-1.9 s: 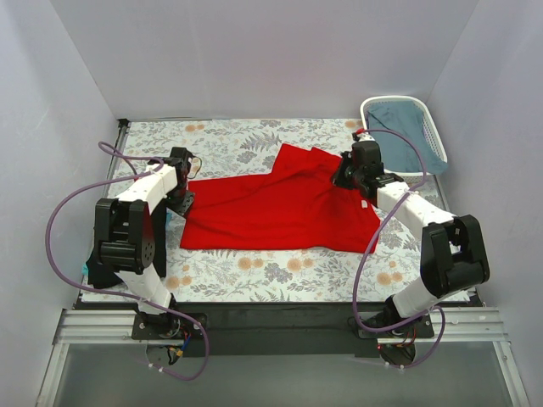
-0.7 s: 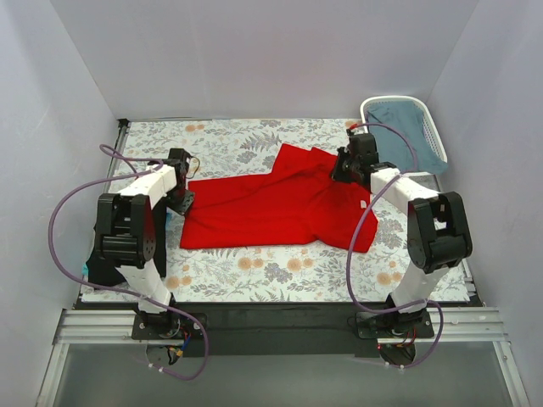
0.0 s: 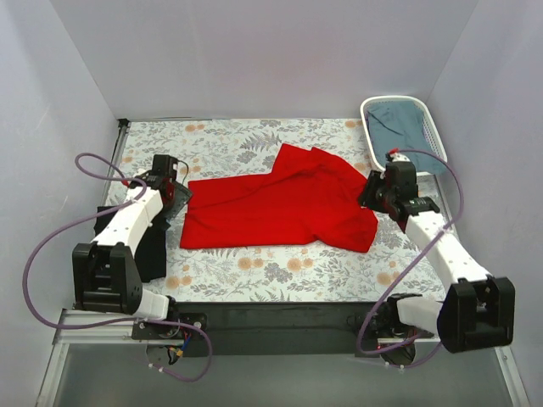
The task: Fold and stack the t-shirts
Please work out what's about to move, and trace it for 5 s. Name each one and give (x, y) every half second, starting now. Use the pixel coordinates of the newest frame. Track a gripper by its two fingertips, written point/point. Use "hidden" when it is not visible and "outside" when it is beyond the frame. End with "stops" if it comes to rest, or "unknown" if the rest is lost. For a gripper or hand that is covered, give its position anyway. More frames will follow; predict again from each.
robot's left gripper: (168, 225)/(184, 204) (181, 239)/(196, 222) (185, 240)/(199, 224) (186, 238)/(200, 223) (186, 238)/(201, 222) (184, 240)/(198, 225) (184, 247)/(197, 232) (181, 249)/(194, 234) (183, 256)/(195, 241) (187, 254)/(194, 245) (191, 247)/(193, 245)
robot's right gripper: (358, 198)/(368, 201) (360, 234)/(367, 236) (361, 241)/(363, 242) (371, 206)/(371, 206) (364, 218)/(374, 219) (369, 228)/(383, 232) (367, 234)/(381, 240) (378, 232)/(382, 234) (375, 235)/(381, 239) (370, 233)/(380, 240) (366, 234)/(376, 243)

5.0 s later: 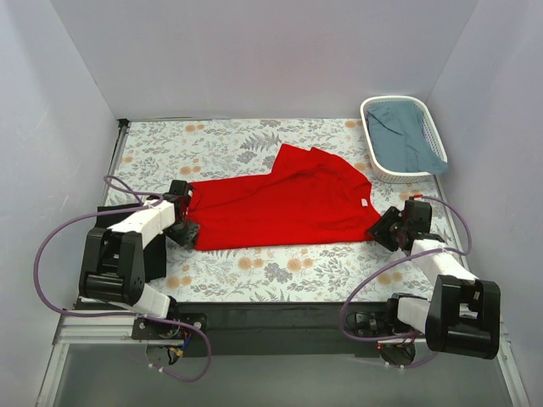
red t-shirt: (288, 204) (288, 196) (287, 164) (290, 173) (277, 146) (274, 102) (279, 167) (281, 188) (280, 196) (280, 201) (280, 201)
robot's left gripper: (191, 247)/(193, 245) (192, 230)/(194, 228) (171, 149)/(173, 147) (161, 122)/(163, 120) (172, 89)/(173, 87) (161, 89)/(161, 87) (187, 205)/(187, 203) (181, 231)/(182, 229) (178, 248)/(181, 241) (180, 204)/(190, 191) (205, 210)/(214, 201)
robot's right gripper: (368, 231)/(377, 238) (374, 217)/(374, 217) (399, 132)/(399, 132) (412, 107)/(412, 107) (376, 78)/(376, 78) (375, 82)/(375, 82) (358, 199)/(358, 199) (367, 236)/(367, 236) (370, 245)/(375, 248) (353, 211)/(366, 217) (311, 202)/(321, 203)

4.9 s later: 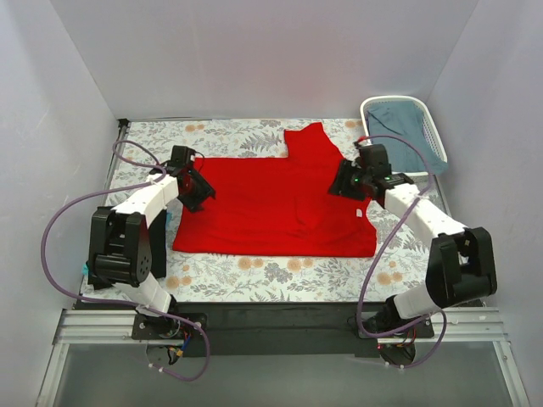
robot's left gripper: (203, 208)/(213, 199) (204, 213)/(214, 205) (199, 158)/(207, 150) (192, 159)/(199, 154) (187, 157)/(194, 152) (187, 161)/(193, 157) (188, 159)/(190, 158) (189, 158)/(191, 157) (190, 158)/(192, 157) (190, 155)/(192, 154) (188, 161)/(189, 160)
robot's right gripper: (329, 191)/(341, 194) (308, 209)/(318, 208) (336, 148)/(345, 149) (327, 144)/(335, 145) (326, 143)/(334, 144) (329, 138)/(339, 139) (330, 144)/(340, 146) (332, 147)/(339, 148) (336, 147)/(336, 147) (341, 130)/(341, 130) (346, 147)/(346, 147)

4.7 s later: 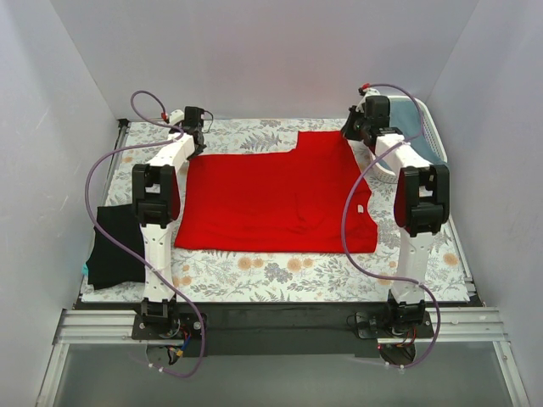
red t-shirt: (282, 198) (280, 204) (279, 210) (279, 213) stops
robot's left gripper: (190, 156)/(191, 155) (186, 165)/(188, 164) (182, 179)/(184, 177) (182, 185)/(183, 183) (181, 190)/(182, 189) (181, 195)/(182, 193) (181, 210)/(190, 201) (194, 194)/(203, 187) (251, 179)/(261, 173) (296, 177)/(307, 174) (305, 174)/(313, 172)
robot's right gripper: (343, 131)/(343, 131) (347, 150)/(347, 150) (353, 164)/(353, 164) (355, 178)/(355, 178) (356, 185)/(356, 185) (357, 194)/(357, 194) (353, 203)/(359, 205) (348, 183)/(361, 186) (348, 173)/(357, 175) stops

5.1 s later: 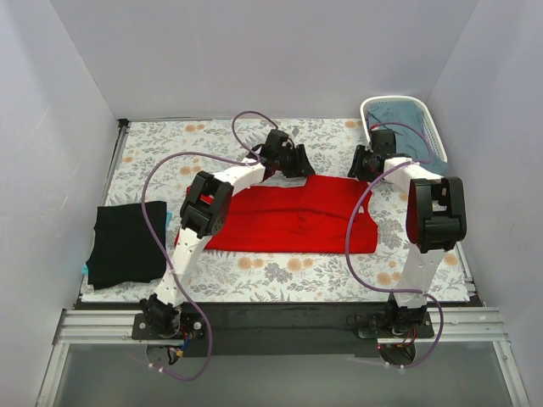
robot's left gripper: (307, 175)/(315, 174) (313, 178)/(315, 178) (314, 172)/(315, 172) (311, 178)/(313, 177) (311, 187)/(312, 187) (307, 200)/(308, 200) (301, 208)/(302, 208) (297, 218)/(299, 217) (296, 221)/(298, 220) stops
robot's right gripper: (350, 175)/(359, 177) (350, 172)/(359, 175) (349, 173)/(360, 176) (347, 174)/(357, 177) (345, 186)/(356, 189) (344, 187)/(352, 190) (344, 193)/(353, 195) (338, 206)/(347, 208) (335, 215)/(344, 217) (336, 217)/(336, 217) (340, 209)/(342, 209)

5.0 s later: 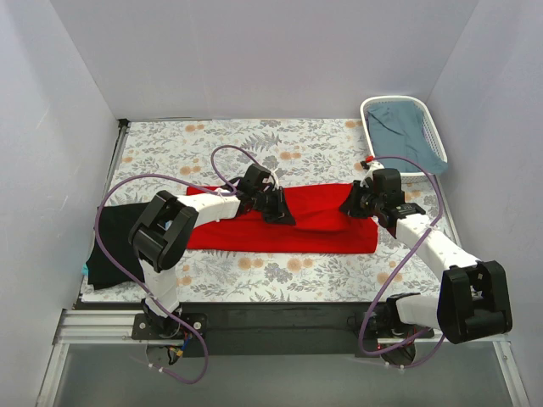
robot's left gripper: (295, 224)/(296, 224) (295, 225)/(297, 225) (296, 227)/(297, 226) (294, 231)/(296, 230) (293, 235)/(296, 234) (277, 231)/(283, 229) (239, 211)/(244, 208) (199, 205)/(203, 202) (194, 215)/(199, 211) (186, 213)/(193, 205) (210, 202)/(220, 198)
robot's right gripper: (341, 208)/(341, 208) (338, 218)/(343, 218) (337, 230)/(342, 231) (337, 224)/(337, 224) (342, 224)/(342, 224) (343, 235)/(352, 235) (332, 225)/(342, 225) (329, 236)/(338, 237) (329, 237)/(339, 237) (329, 236)/(339, 237) (328, 228)/(339, 229)

